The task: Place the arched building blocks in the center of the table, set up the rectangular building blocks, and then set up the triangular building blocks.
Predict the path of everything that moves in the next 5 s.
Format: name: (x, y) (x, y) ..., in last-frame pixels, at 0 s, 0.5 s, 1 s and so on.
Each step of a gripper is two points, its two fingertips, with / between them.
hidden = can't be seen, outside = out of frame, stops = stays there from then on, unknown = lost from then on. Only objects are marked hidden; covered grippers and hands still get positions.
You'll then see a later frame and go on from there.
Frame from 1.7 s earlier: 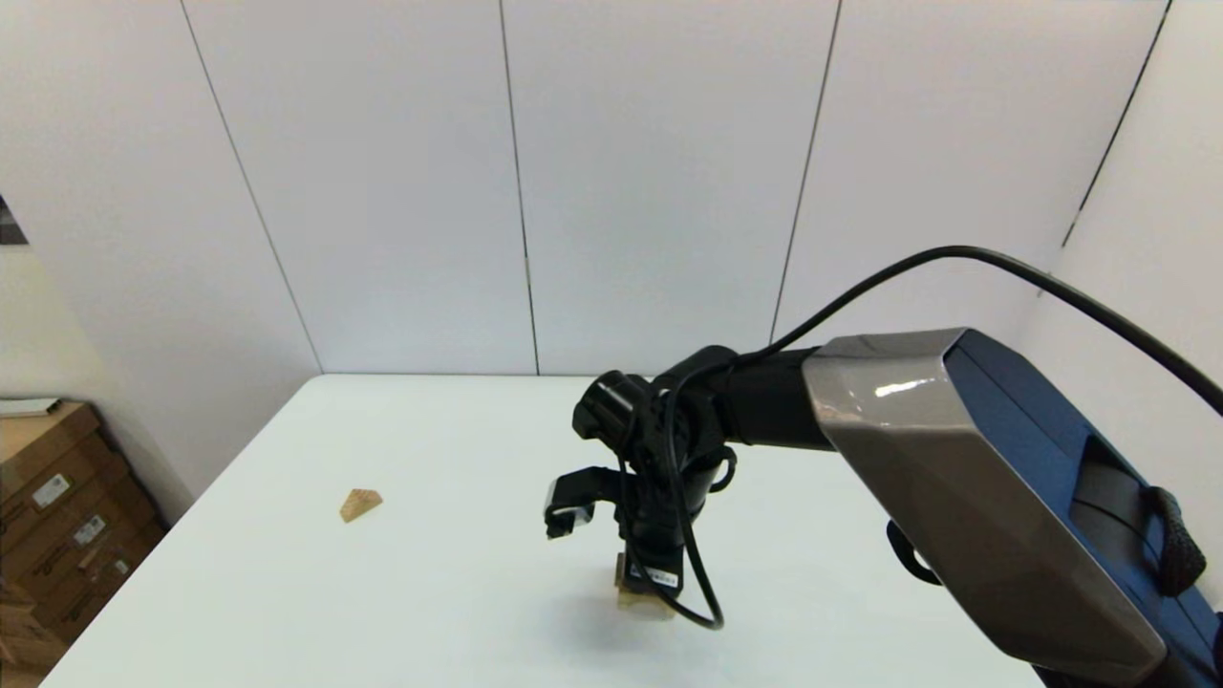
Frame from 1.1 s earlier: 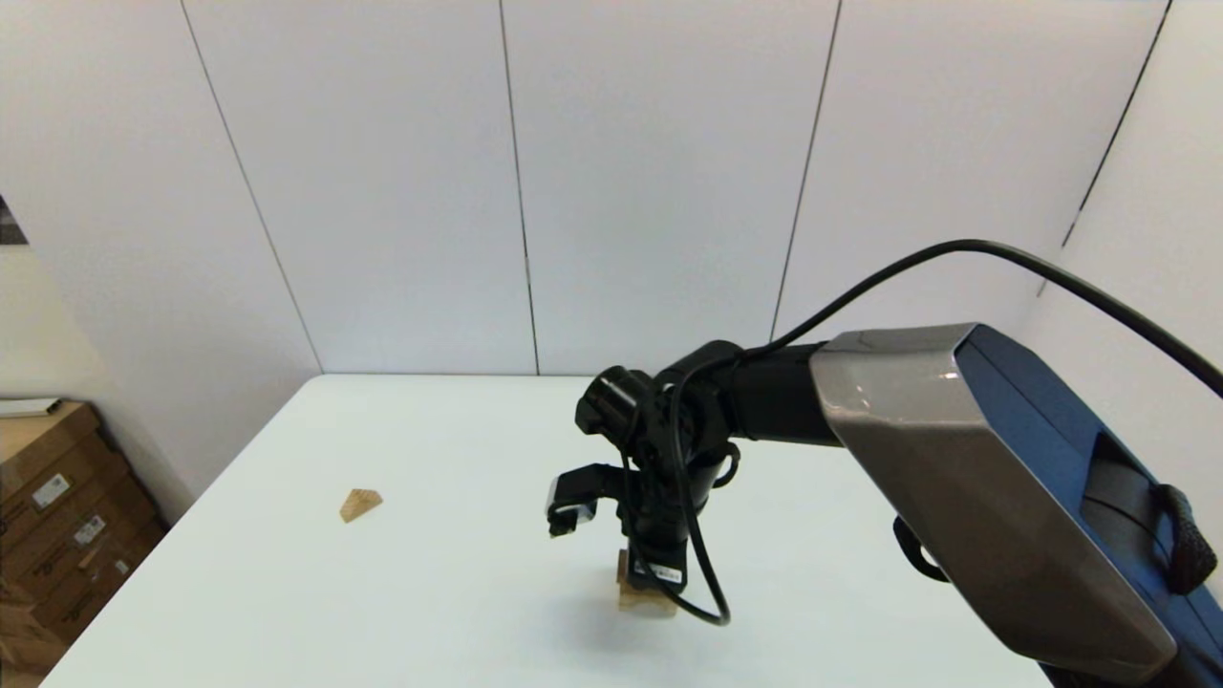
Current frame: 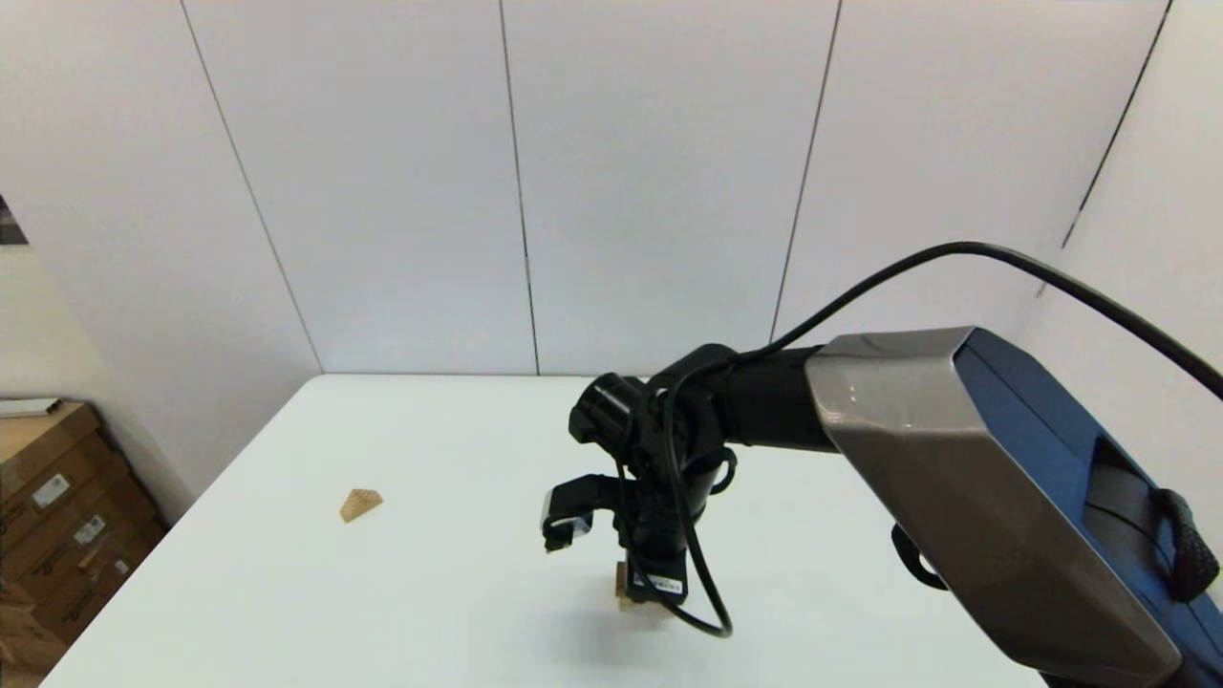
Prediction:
robot's right gripper: (638, 587)/(639, 567) (640, 586)/(641, 565) (643, 583)/(643, 563) (639, 578)/(639, 558) (640, 579)/(641, 559) (642, 579)/(642, 559) (645, 578)/(644, 558) (644, 578)/(644, 558) (644, 600)/(643, 538) (654, 544)/(664, 467) (832, 444)/(869, 366)

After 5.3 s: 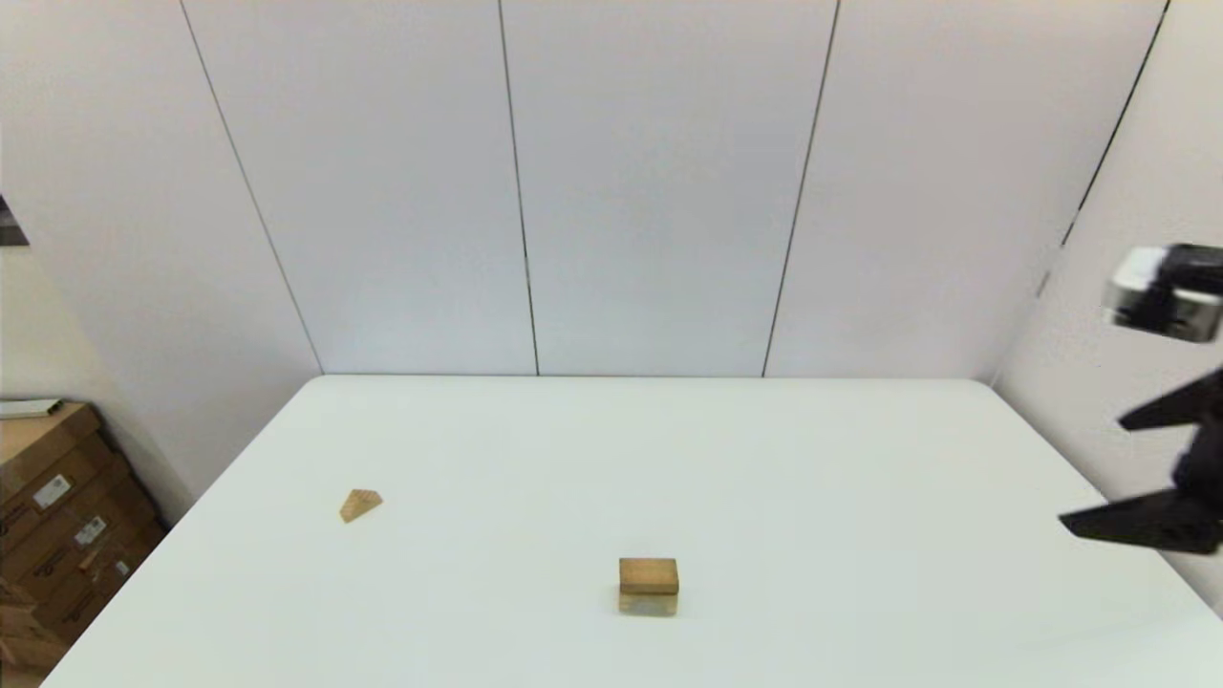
robot's left gripper: outside outside outside outside outside outside outside outside outside (13, 647)/(150, 670) (195, 478)/(297, 482)
robot's right gripper: (1081, 519)/(1139, 427) outside outside outside outside stops

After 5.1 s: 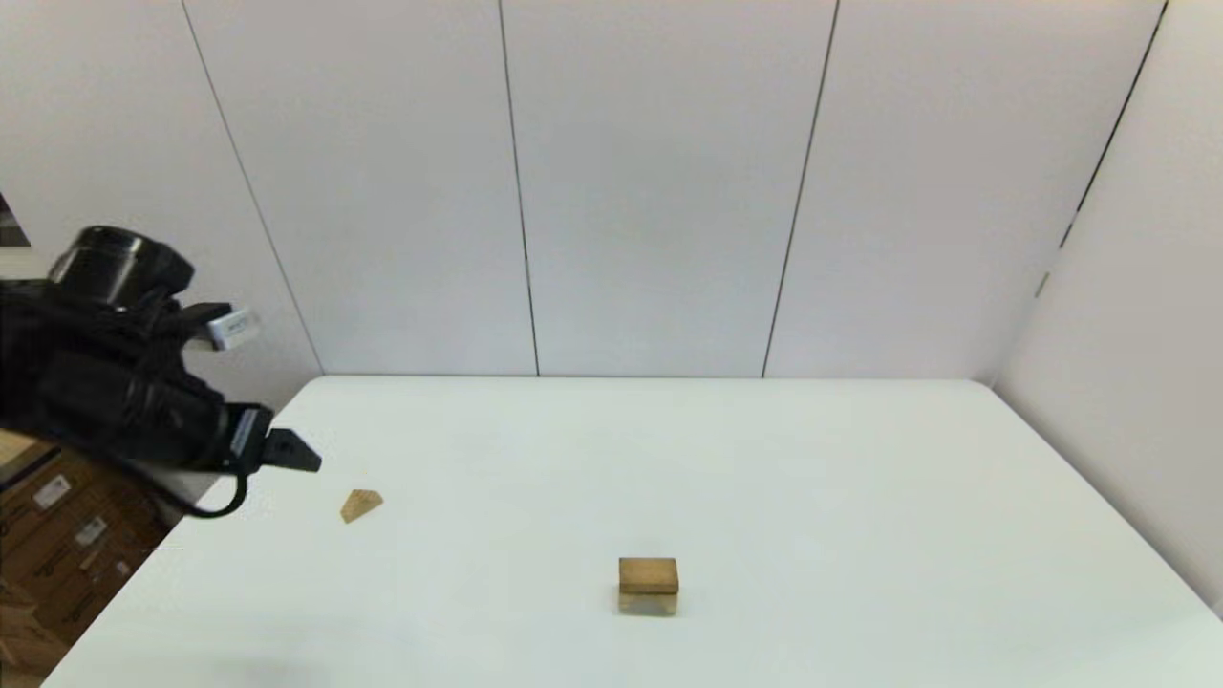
triangular wooden block: (359, 505) (359, 505) (359, 505) (359, 505) (359, 505) (359, 505) (359, 505) (359, 505) (359, 504) (355, 499) (344, 479)
robot's left gripper: (215, 459)/(312, 462) (250, 439)/(325, 451) (235, 454)/(298, 482) (244, 465)/(289, 507) (278, 467)/(318, 510) (304, 475)/(341, 516) (319, 484)/(355, 524) (333, 482)/(368, 522) (341, 485)/(367, 515) (350, 496)/(357, 504) (339, 467)/(346, 475)

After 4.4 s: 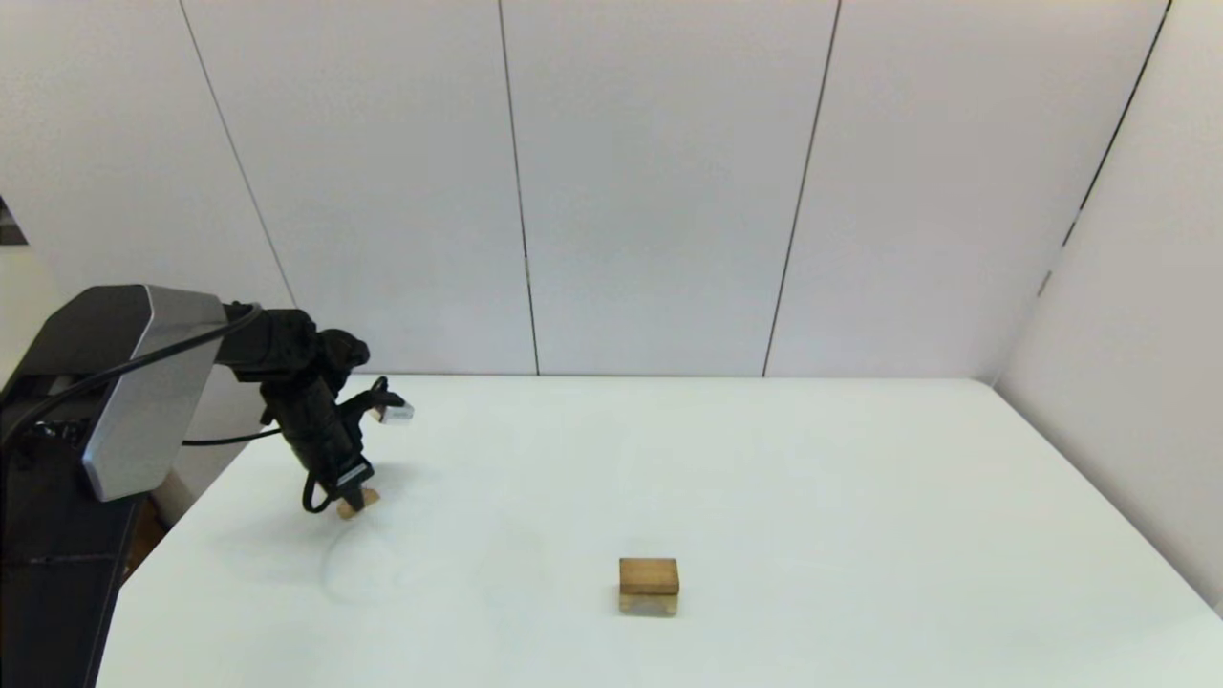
triangular wooden block: (357, 503) (347, 483) (336, 464) (352, 483) (442, 560) (567, 584) (638, 579) (643, 577) stops
robot's left gripper: (350, 496)/(357, 505) (340, 478)/(347, 486) (330, 435)/(332, 447) (337, 468)/(328, 486) (430, 553)/(420, 577) (569, 572)/(566, 596) (628, 567)/(628, 589) (634, 555)/(635, 576) stops

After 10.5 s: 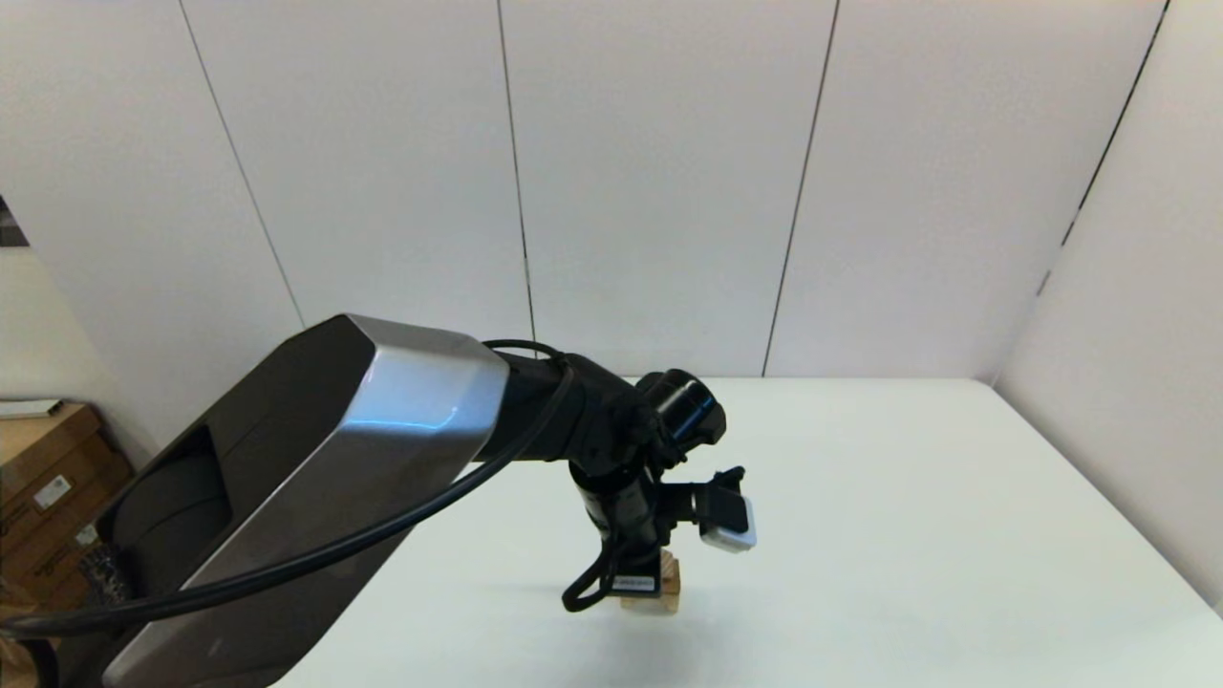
robot's left gripper: (644, 549)/(644, 568) (643, 530)/(643, 592) (627, 458)/(635, 540) (416, 289)/(470, 380) outside/(19, 542) outside outside outside outside outside outside

